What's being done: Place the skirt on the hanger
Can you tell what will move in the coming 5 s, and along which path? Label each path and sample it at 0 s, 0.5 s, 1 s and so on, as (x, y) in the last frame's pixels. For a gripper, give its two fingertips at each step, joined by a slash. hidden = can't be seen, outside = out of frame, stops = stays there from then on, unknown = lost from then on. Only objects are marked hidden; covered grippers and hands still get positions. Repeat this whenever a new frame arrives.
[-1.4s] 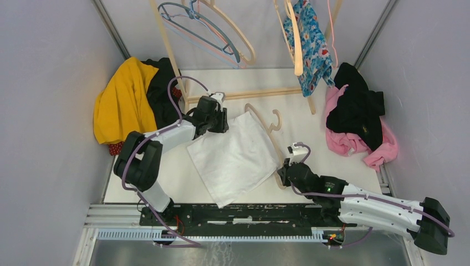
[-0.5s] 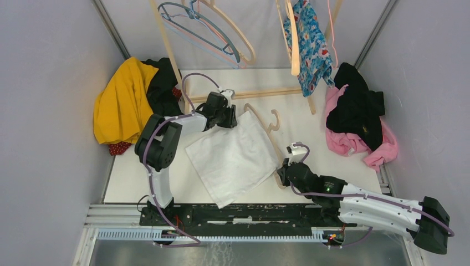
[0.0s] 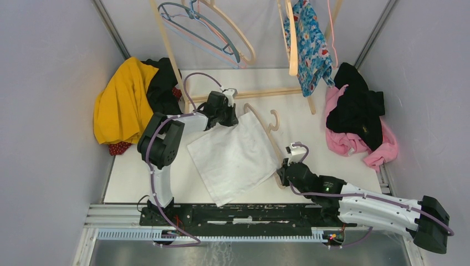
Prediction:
white skirt: (234, 157) (232, 157) (231, 156) (232, 156) (236, 155) (240, 155) (239, 159) (240, 159) (245, 159) stops
wooden hanger with looped ends: (267, 142) (265, 142) (262, 141) (261, 141) (260, 141) (260, 142) (261, 143) (261, 143) (258, 144) (253, 145) (249, 138)
robot's left gripper: (238, 122)/(238, 122) (243, 119)/(243, 119) (238, 112)/(241, 113) (229, 138)/(231, 139) (236, 146)/(236, 146) (247, 149)/(247, 149) (231, 153)/(235, 154) (223, 166)/(227, 166) (241, 164)/(244, 165) (235, 167)/(238, 167) (227, 163)/(231, 163)
robot's right gripper: (279, 170)/(279, 170) (277, 170)/(277, 170) (274, 171)/(274, 170) (271, 170)/(272, 170) (271, 170)/(271, 170) (271, 171)/(271, 171) (275, 172)/(275, 172) (275, 173)/(276, 173) (272, 173)/(273, 173) (266, 174)/(267, 174) (271, 169)/(271, 169)

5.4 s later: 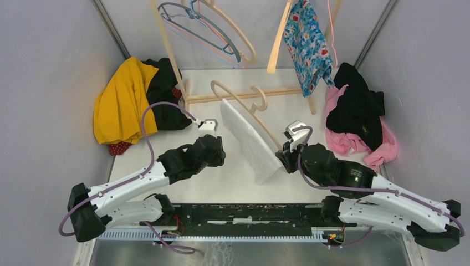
white skirt: (251, 141) (267, 126) (279, 131) (302, 137) (302, 97) (303, 71) (314, 59) (316, 61) (314, 68) (313, 74) (307, 69)
wooden hanger with looped ends: (250, 120) (266, 98) (275, 104) (300, 104) (310, 61) (313, 36) (325, 28) (328, 29) (328, 33) (328, 36) (319, 31)
wooden hanger with looped ends: (224, 28) (224, 28) (223, 25) (225, 25) (223, 26) (223, 26) (225, 26) (227, 24) (228, 22) stops
solid wooden hanger: (281, 31) (281, 31) (281, 31) (281, 31) (278, 29) (283, 31) (302, 25) (304, 23) (302, 22) (299, 21) (285, 19)
robot's right gripper: (277, 152)/(277, 151) (296, 135)/(296, 135) (307, 139)/(308, 139) (329, 145)/(330, 145) (331, 115)/(332, 115) (329, 95)/(330, 95) (336, 81)/(337, 81) (327, 65)/(327, 65) (330, 84)/(330, 84) (336, 90)/(337, 90) (331, 80)/(332, 80)

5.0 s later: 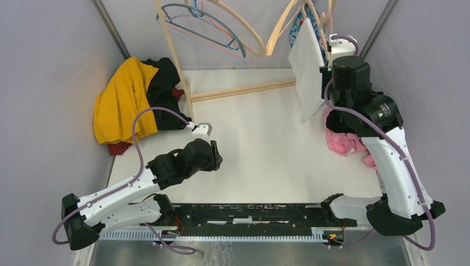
white skirt: (307, 69) (294, 67) (288, 64) (301, 56) (289, 43) (288, 36) (287, 38) (286, 41) (286, 46) (291, 48) (291, 51)
wooden hanger with looped ends: (318, 31) (306, 33) (299, 34) (310, 30) (305, 23) (308, 19) (308, 19) (308, 20) (308, 25) (312, 31) (313, 34)
solid wooden hanger: (283, 19) (272, 23) (263, 26) (261, 26) (262, 26) (260, 26) (261, 26) stops
robot's left gripper: (214, 158)/(222, 158) (213, 158)/(221, 158) (214, 158)/(221, 159) (213, 158)/(221, 159) (210, 159)/(217, 159) (210, 159)/(217, 159) (211, 159)/(218, 159) (213, 157)/(220, 158) (225, 135)/(233, 135) (243, 97)/(243, 97) (244, 81)/(245, 81)
robot's right gripper: (331, 80)/(331, 80) (313, 70)/(314, 70) (313, 71)/(313, 71) (321, 65)/(321, 65) (308, 51)/(309, 51) (308, 34)/(309, 34) (309, 36)/(310, 36) (306, 42)/(307, 42) (308, 46)/(309, 46) (313, 52)/(314, 52) (316, 56)/(316, 56)

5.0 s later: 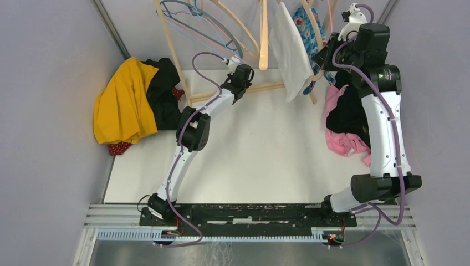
white skirt: (291, 51) (293, 51) (294, 48) (293, 49) (293, 53) (292, 52) (296, 47) (297, 45) (296, 47) (299, 48) (302, 57)
wooden hanger with looped ends: (314, 34) (315, 34) (316, 32) (314, 33) (309, 36) (309, 36) (318, 32) (319, 26) (317, 28) (319, 28) (319, 33)
wooden clothes rack: (249, 41) (249, 42) (250, 43) (252, 47) (254, 54) (257, 61) (258, 63) (258, 63) (258, 64) (259, 66) (260, 69)
bunch of blue and pink plastic hangers: (201, 27) (203, 30) (203, 31) (207, 38) (214, 51) (217, 61) (218, 58) (218, 63) (214, 62) (221, 63) (221, 66)
wooden hanger with looped ends: (229, 24) (229, 24) (231, 26) (236, 30) (241, 40) (246, 48) (246, 46) (246, 46) (243, 46) (248, 50) (250, 51)
solid wooden hanger: (264, 26) (266, 27) (267, 28) (273, 32) (281, 39) (285, 44) (289, 43) (292, 42) (293, 40) (290, 45) (295, 49)
robot's left gripper: (243, 81)/(244, 81) (240, 83)/(241, 83) (252, 84)/(252, 84) (259, 88)/(259, 88) (263, 96)/(264, 96) (264, 101)/(265, 101) (263, 102)/(264, 102) (261, 105)/(262, 105) (259, 107)/(260, 106) (257, 109)/(258, 109) (253, 114)/(255, 114)
robot's right gripper: (316, 56)/(316, 56) (317, 57)/(318, 57) (318, 55)/(318, 55) (316, 57)/(317, 57) (313, 62)/(313, 62) (312, 62)/(313, 62) (321, 56)/(322, 56) (322, 48)/(323, 48) (322, 50)/(322, 50) (317, 55)/(330, 52) (331, 32)/(354, 29)

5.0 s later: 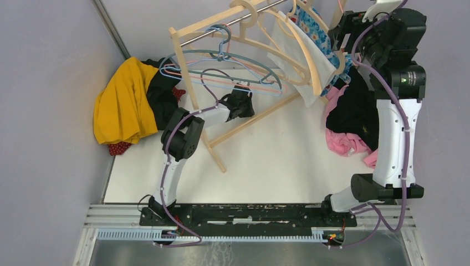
white skirt: (302, 57) (300, 61) (299, 66) (304, 72) (308, 76) (309, 77) (309, 77) (302, 76) (294, 74) (285, 73) (274, 71)
wooden hanger with looped ends: (319, 33) (316, 39) (315, 44) (320, 42) (325, 41) (325, 42) (326, 42) (315, 45) (304, 48) (292, 53) (277, 59)
wooden clothes rack: (260, 69) (258, 72) (257, 75) (255, 76) (254, 77) (253, 78) (251, 79) (243, 82) (235, 85) (229, 87) (228, 87)
blue floral garment: (322, 47) (321, 49) (320, 51) (319, 51) (318, 50) (318, 50) (317, 50) (308, 52) (299, 53) (293, 57) (291, 63)
bunch of blue and pink plastic hangers: (221, 66) (218, 72) (216, 77) (214, 79) (212, 81) (213, 80) (214, 79) (206, 88) (196, 98) (190, 103) (189, 100)
wooden hanger with looped ends: (250, 51) (248, 58) (245, 63) (243, 63) (241, 64) (240, 63) (239, 62) (230, 73) (220, 84) (213, 91) (212, 88)
solid wooden hanger: (296, 49) (295, 55) (294, 60) (290, 61) (287, 62) (291, 61) (296, 60) (282, 67) (267, 73) (257, 78) (254, 79)
robot's left gripper: (253, 114)/(255, 114) (249, 118)/(252, 118) (246, 124)/(249, 124) (242, 126)/(246, 126) (240, 126)/(248, 126) (240, 131)/(248, 131) (241, 145)/(248, 146) (219, 156)/(224, 156) (220, 156)/(226, 156) (221, 155)/(227, 155) (224, 155)/(230, 155)
robot's right gripper: (332, 30)/(355, 28) (337, 40)/(362, 39) (333, 61)/(357, 61) (354, 70)/(375, 76) (380, 67)/(395, 79) (379, 77)/(387, 90) (359, 80)/(366, 91) (332, 79)/(340, 87) (305, 87)/(315, 92) (295, 82)/(306, 83) (293, 79)/(299, 79)

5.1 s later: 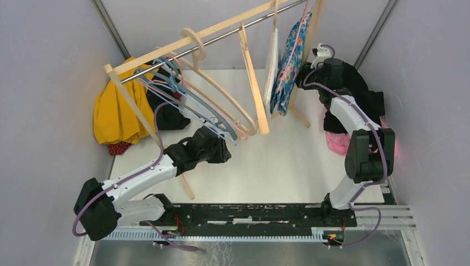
white skirt: (272, 71) (277, 74) (281, 80) (283, 66) (303, 59) (299, 59) (297, 52) (294, 55) (293, 50) stops
wooden hanger with looped ends: (275, 60) (284, 63) (289, 56) (291, 52) (302, 43) (299, 39) (296, 33) (291, 33) (290, 32) (291, 34) (292, 35)
wooden clothes rack: (228, 87) (231, 84) (236, 79) (246, 64) (259, 57) (261, 51) (264, 46) stops
blue floral garment: (291, 64) (294, 63) (297, 65) (312, 65) (328, 64) (324, 59) stops
bunch of blue and pink plastic hangers: (189, 100) (193, 96) (192, 92) (195, 63) (215, 53) (210, 46) (216, 31) (208, 31) (215, 32) (212, 32) (211, 32)
wooden hanger with looped ends: (212, 87) (218, 84) (217, 79) (220, 53) (235, 48) (227, 40) (230, 29) (224, 29) (231, 29) (227, 29) (225, 29)
solid wooden hanger: (253, 79) (252, 77) (260, 79) (261, 56) (277, 53) (262, 43) (266, 35) (259, 34) (263, 36) (266, 37) (269, 38)
robot's left gripper: (224, 155)/(230, 155) (234, 157)/(239, 158) (239, 160)/(245, 161) (239, 160)/(244, 161) (235, 158)/(241, 159) (227, 155)/(233, 156) (212, 150)/(221, 150) (202, 143)/(215, 142) (181, 138)/(201, 133) (172, 131)/(192, 124) (142, 114)/(159, 101)
robot's right gripper: (295, 79)/(299, 78) (300, 78)/(303, 78) (309, 82)/(312, 82) (321, 83)/(324, 84) (333, 84)/(336, 85) (333, 78)/(336, 79) (333, 76)/(336, 78) (320, 86)/(334, 92) (320, 97)/(337, 104) (309, 121)/(329, 126) (298, 131)/(315, 133)

